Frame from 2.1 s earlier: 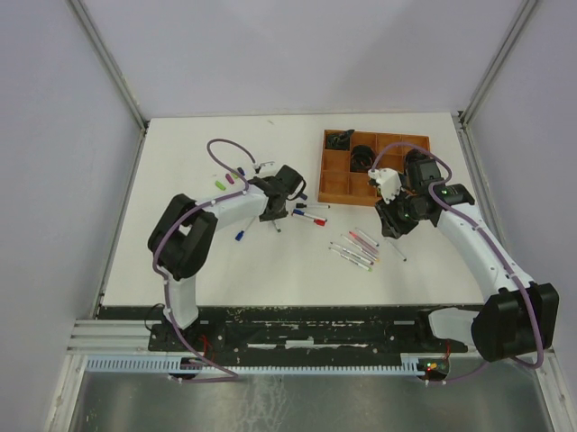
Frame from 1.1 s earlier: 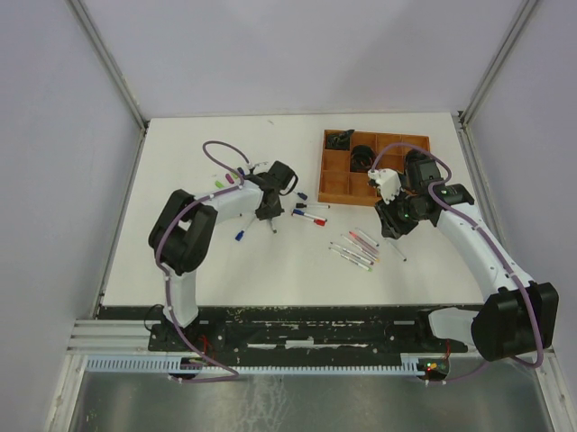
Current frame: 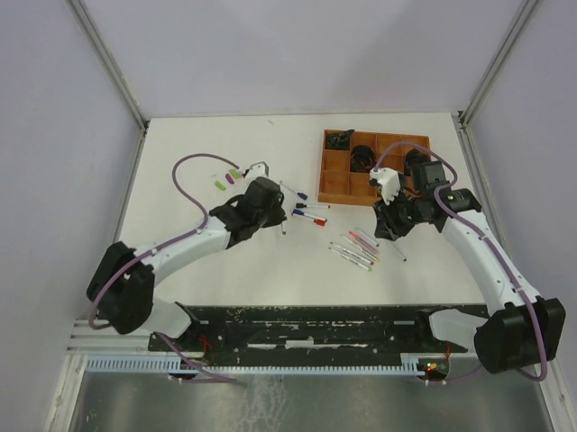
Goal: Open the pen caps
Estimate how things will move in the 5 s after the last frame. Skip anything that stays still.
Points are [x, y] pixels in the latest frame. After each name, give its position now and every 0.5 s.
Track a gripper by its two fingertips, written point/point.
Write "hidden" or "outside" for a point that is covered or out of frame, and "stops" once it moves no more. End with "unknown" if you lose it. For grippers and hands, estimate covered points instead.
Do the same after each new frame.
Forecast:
white marker with green tip: [282, 219] [304, 219] [328, 219] [342, 215] [345, 214] [348, 215] [348, 219] [349, 223] [349, 225] [345, 226] [352, 222]
dark green pen cap: hidden [302, 199] [324, 198] [337, 196] [341, 194] [344, 196] [343, 203] [343, 205] hidden hidden hidden
robot's left gripper: [282, 212]/[282, 212] [302, 220]/[302, 220] [335, 226]/[335, 226] [344, 220]/[344, 220] [350, 219]/[350, 219] [348, 217]/[354, 221] [320, 193]/[333, 201] [340, 200]/[347, 203] [351, 202]/[352, 202] [296, 130]/[298, 130] [271, 168]/[274, 167]
robot's right gripper: [375, 234]/[381, 228] [357, 238]/[363, 226] [347, 243]/[350, 225] [345, 240]/[347, 228] [342, 237]/[343, 232] [343, 237]/[343, 237] [345, 243]/[345, 243] [346, 244]/[346, 244] [346, 245]/[346, 245] [344, 248]/[344, 248] [355, 241]/[355, 241]

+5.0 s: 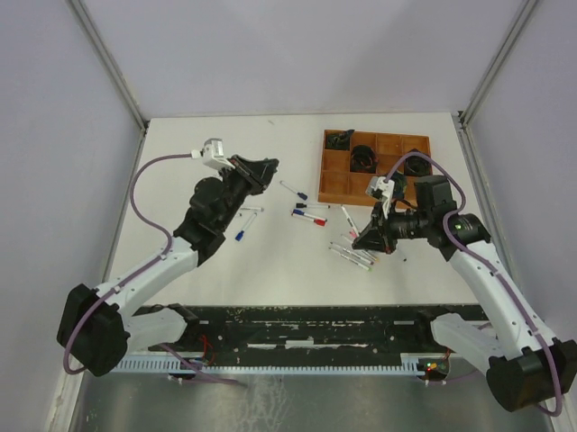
white marker with green tip: [351, 223] [361, 217] [363, 215] [363, 215] [363, 215] [363, 215] [363, 215] [364, 216] [382, 211] hidden [414, 243]
robot's left gripper: [273, 160]/[275, 159] [265, 196]/[268, 195] [262, 183]/[264, 182] [269, 174]/[271, 173] [266, 176]/[269, 175] [265, 181]/[267, 180] [262, 182]/[269, 180] [264, 172]/[271, 170] [250, 197]/[269, 196] [235, 204]/[257, 204] [233, 203]/[255, 203]
robot's right gripper: [354, 242]/[354, 242] [367, 233]/[367, 233] [368, 233]/[368, 233] [368, 233]/[368, 233] [367, 233]/[367, 233] [367, 233]/[367, 233] [367, 233]/[367, 233] [368, 234]/[368, 234] [395, 228]/[395, 228] [416, 244]/[416, 244] [417, 255]/[417, 254]

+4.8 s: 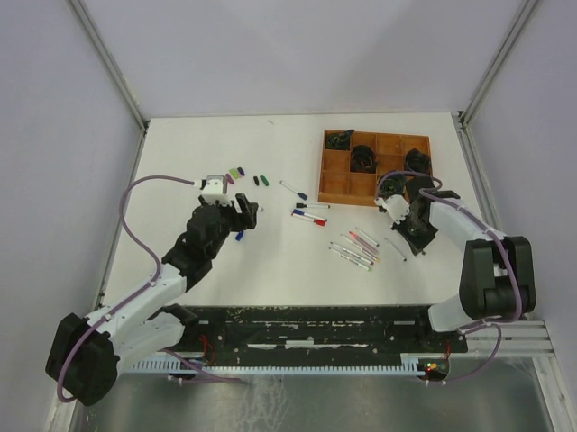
white marker with blue tip: [293, 190] [293, 190] [293, 190] [293, 190] [293, 190] [293, 190] [293, 190] [293, 190] [292, 190] [285, 192] [279, 192]
blue pen cap: [302, 195] [302, 195] [302, 195] [302, 195] [302, 195] [302, 195] [302, 195] [301, 196] [299, 197] [290, 202] [281, 203]
robot's left gripper: [233, 203]/[255, 203] [234, 203]/[256, 203] [234, 203]/[256, 204] [239, 204]/[261, 205] [269, 205]/[287, 202] [278, 183]/[293, 179] [285, 190]/[296, 187] [285, 192]/[295, 190] [287, 193]/[293, 191] [288, 193]/[288, 193] [277, 196]/[278, 195]
robot's right gripper: [417, 251]/[417, 251] [417, 258]/[419, 256] [415, 262]/[418, 259] [405, 231]/[409, 227] [378, 226]/[381, 221] stops

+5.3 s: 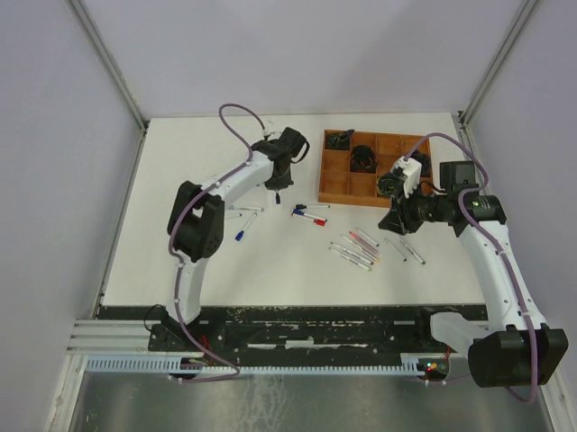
white marker with blue tip: [277, 188] [289, 215] [316, 242] [329, 258] [336, 264] [341, 268] [345, 269] [348, 271] [349, 248] [347, 235] [348, 234]
blue pen cap: [278, 199] [287, 227] [309, 253] [319, 267] [325, 272] [330, 275] [333, 276] [336, 277] [335, 246] [335, 228] [336, 228]
robot's left gripper: [276, 189]/[277, 188] [290, 215]/[290, 215] [318, 242]/[318, 243] [331, 255]/[331, 255] [338, 267]/[338, 267] [342, 268]/[343, 268] [345, 267]/[345, 268] [330, 243]/[338, 254] [296, 228]/[307, 239] [312, 227]/[320, 229] [328, 225]/[335, 223]
robot's right gripper: [379, 224]/[383, 219] [369, 241]/[374, 229] [366, 276]/[362, 252] [357, 270]/[348, 251] [354, 268]/[344, 252] [350, 269]/[343, 260] [346, 261]/[345, 261] [350, 268]/[350, 268] [354, 246]/[354, 246] [352, 241]/[352, 241] [352, 240]/[352, 240]

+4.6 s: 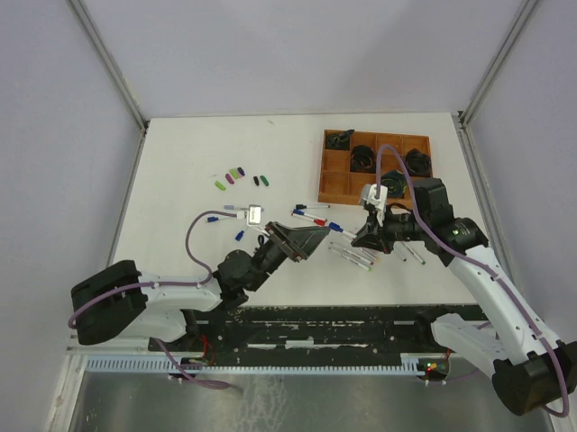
white marker with blue tip: [348, 234] [348, 235] [348, 235] [348, 235] [346, 234] [340, 229] [332, 225] [333, 227] [341, 232] [349, 233] [352, 230]
blue pen cap: [335, 227] [336, 228] hidden hidden hidden hidden hidden [319, 223] [327, 226] [337, 227] [340, 223]
robot's left gripper: [320, 226]/[328, 227] [327, 222]/[334, 220] [334, 222]/[339, 220] [336, 220]/[340, 218] [338, 220]/[340, 220] [327, 211]/[329, 211] [318, 211]/[319, 210] [312, 209]/[313, 208] [249, 172]/[249, 172] [244, 174]/[244, 174] [303, 202]/[310, 199]
robot's right gripper: [352, 240]/[352, 240] [352, 240]/[352, 240] [350, 240]/[350, 240] [349, 240]/[349, 240] [348, 239]/[348, 239] [343, 232]/[343, 232] [335, 229]/[335, 229] [332, 227]/[332, 227] [345, 242]/[345, 242] [358, 236]/[358, 236] [356, 236]/[356, 236]

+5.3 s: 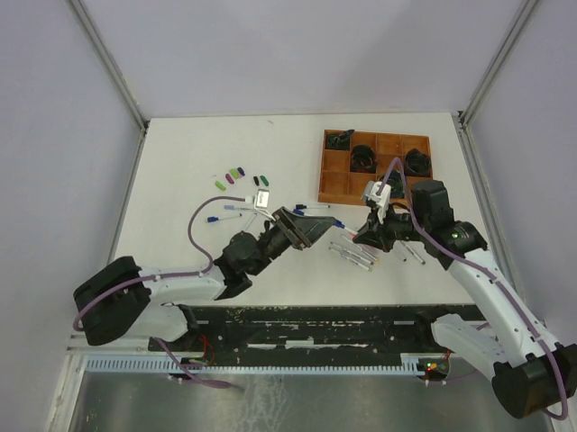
white marker with blue tip: [351, 230] [349, 230] [348, 229] [348, 229] [350, 229] [352, 229] [349, 223] [363, 227] [370, 225] stops
robot's left gripper: [326, 219]/[334, 217] [340, 220]/[347, 217] [340, 214]/[343, 211] [342, 213]/[343, 212] [351, 215]/[352, 214] [352, 217]/[354, 217] [330, 190]/[331, 190] [277, 158]/[278, 156] [284, 152]/[287, 150] [277, 174]/[280, 173] [273, 178]/[276, 178]
robot's right gripper: [354, 236]/[354, 236] [351, 236]/[351, 236] [349, 234]/[349, 234] [348, 236]/[349, 233] [345, 244]/[347, 237] [348, 239]/[348, 239] [339, 224]/[339, 224] [352, 236]/[352, 236] [363, 229]/[363, 229] stops

